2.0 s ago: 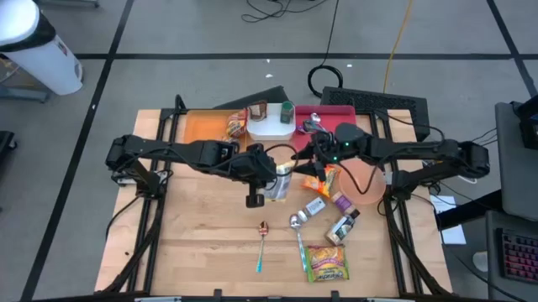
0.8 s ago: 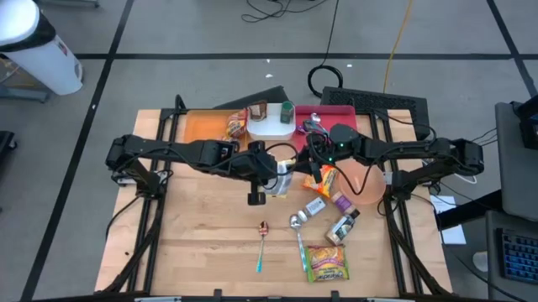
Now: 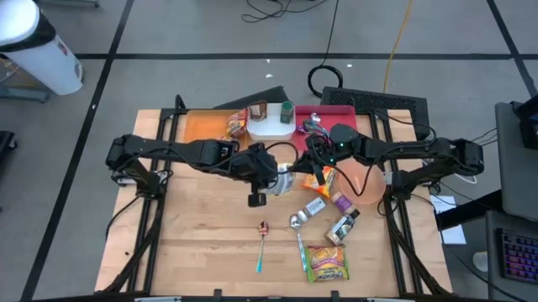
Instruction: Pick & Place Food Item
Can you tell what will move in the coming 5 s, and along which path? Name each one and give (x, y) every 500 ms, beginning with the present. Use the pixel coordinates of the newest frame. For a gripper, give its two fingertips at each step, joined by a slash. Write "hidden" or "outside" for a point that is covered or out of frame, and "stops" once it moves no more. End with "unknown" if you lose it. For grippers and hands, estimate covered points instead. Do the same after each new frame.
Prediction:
yellow and white snack packet: (279, 179) (281, 180) (283, 181) (285, 182) (285, 183) (285, 182) (285, 181) (272, 170) (243, 142) (214, 115) (212, 114)
robot's left gripper: (276, 177)/(276, 180) (276, 172)/(278, 182) (280, 169)/(281, 179) (283, 163)/(284, 174) (285, 166)/(286, 177) (283, 170)/(284, 174) (283, 172)/(283, 173) (280, 170)/(280, 170) (255, 141)/(255, 141) (213, 107)/(213, 107) (214, 100)/(214, 100)
robot's right gripper: (288, 169)/(288, 169) (289, 171)/(289, 171) (291, 172)/(291, 172) (290, 178)/(290, 178) (288, 174)/(288, 174) (287, 173)/(287, 173) (287, 174)/(287, 174) (288, 170)/(287, 165) (294, 156)/(292, 148) stops

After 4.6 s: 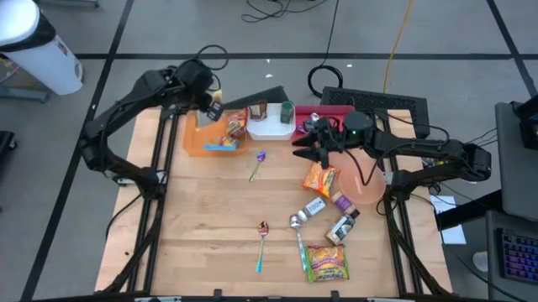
yellow and white snack packet: (208, 110) (213, 115) (218, 121) (220, 124) (222, 126) (221, 127) (220, 128) stops
robot's left gripper: (211, 102)/(211, 102) (215, 100)/(215, 100) (217, 102)/(217, 102) (220, 108)/(220, 108) (223, 112)/(223, 112) (224, 111)/(225, 111) (223, 112)/(227, 113) (224, 108)/(232, 111) (232, 93)/(239, 97) (241, 134)/(243, 142) (254, 185)/(254, 196)
robot's right gripper: (293, 152)/(292, 144) (293, 152)/(292, 144) (293, 153)/(292, 144) (293, 154)/(293, 146) (293, 154)/(293, 146) (293, 154)/(293, 146) (293, 154)/(293, 146) (293, 154)/(293, 146) (293, 154)/(293, 146) (292, 158)/(292, 151) (290, 187)/(289, 177)

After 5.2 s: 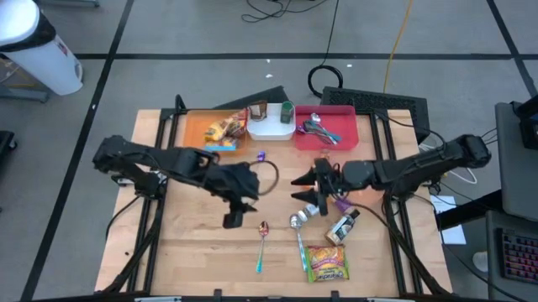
copper spoon with teal handle: (261, 244) (261, 244) (261, 244) (261, 244) (262, 244) (262, 245) (266, 234) (281, 198) (298, 156) (302, 142) (302, 140)
robot's left gripper: (258, 198)/(257, 210) (260, 218)/(258, 228) (268, 220)/(267, 230) (264, 223)/(263, 231) (265, 219)/(265, 227) (263, 220)/(263, 226) (266, 220)/(266, 220) (272, 176)/(272, 177) (283, 143)/(283, 143) (282, 130)/(282, 130) (284, 128)/(284, 128)
robot's right gripper: (291, 195)/(291, 184) (294, 202)/(296, 190) (310, 197)/(310, 187) (316, 195)/(317, 186) (314, 195)/(315, 185) (314, 192)/(315, 182) (313, 190)/(315, 181) (313, 187)/(314, 177) (313, 157)/(320, 145) (299, 156)/(307, 144) (302, 149)/(310, 138)

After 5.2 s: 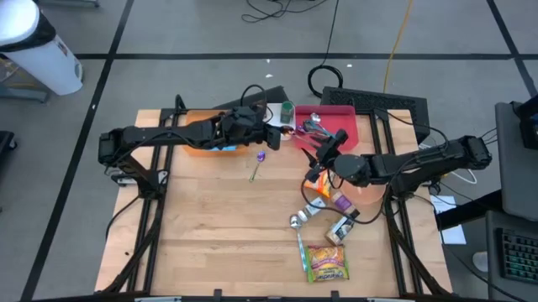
copper spoon with teal handle: (303, 139) (304, 142) (304, 143) (304, 143) (303, 143) (303, 143) (304, 141) (311, 131) (316, 123) (318, 126) (319, 129)
robot's left gripper: (283, 128)/(283, 128) (284, 130)/(284, 130) (286, 131)/(286, 131) (284, 132)/(284, 132) (284, 133)/(284, 133) (284, 133)/(286, 135) (285, 127)/(291, 132) (276, 109)/(277, 116) (253, 102)/(251, 113) (263, 104)/(262, 114) (273, 105)/(274, 112)
robot's right gripper: (303, 148)/(310, 138) (305, 148)/(311, 141) (307, 147)/(312, 140) (308, 146)/(311, 142) (307, 147)/(308, 146) (308, 145)/(308, 145) (308, 145)/(308, 145) (314, 134)/(314, 134) (316, 128)/(316, 128) (319, 129)/(319, 129) (322, 126)/(322, 126)

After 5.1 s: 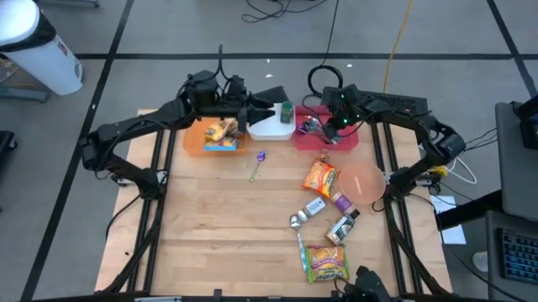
robot's left gripper: (274, 105)/(275, 113) (273, 103)/(274, 111) (272, 103)/(272, 111) (271, 106)/(272, 113) (272, 109)/(272, 116) (272, 108)/(272, 115) (268, 137)/(270, 144) (269, 155)/(271, 164) (266, 177)/(266, 187) (258, 201)/(257, 215) (253, 186)/(256, 199)
robot's right gripper: (323, 127)/(323, 127) (325, 131)/(325, 131) (326, 131)/(326, 131) (326, 130)/(326, 130) (325, 131)/(327, 129) (320, 127)/(325, 123) (301, 132)/(304, 128) (289, 167)/(288, 161) (282, 183)/(281, 178) (287, 204)/(287, 193) (285, 191)/(286, 181)

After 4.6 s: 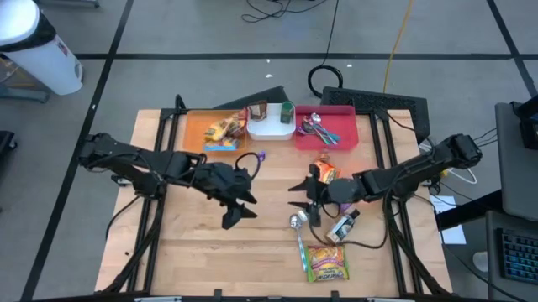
robot's left gripper: (257, 203)/(257, 216) (254, 179)/(258, 192) (260, 161)/(264, 172) (258, 152)/(263, 162) (260, 149)/(266, 158) (259, 151)/(265, 160) (258, 153)/(263, 161) (260, 158)/(262, 160) (262, 163)/(263, 163) (274, 151)/(277, 154) (264, 141)/(271, 149)
robot's right gripper: (288, 202)/(288, 191) (285, 191)/(285, 181) (290, 187)/(290, 178) (304, 183)/(305, 175) stops

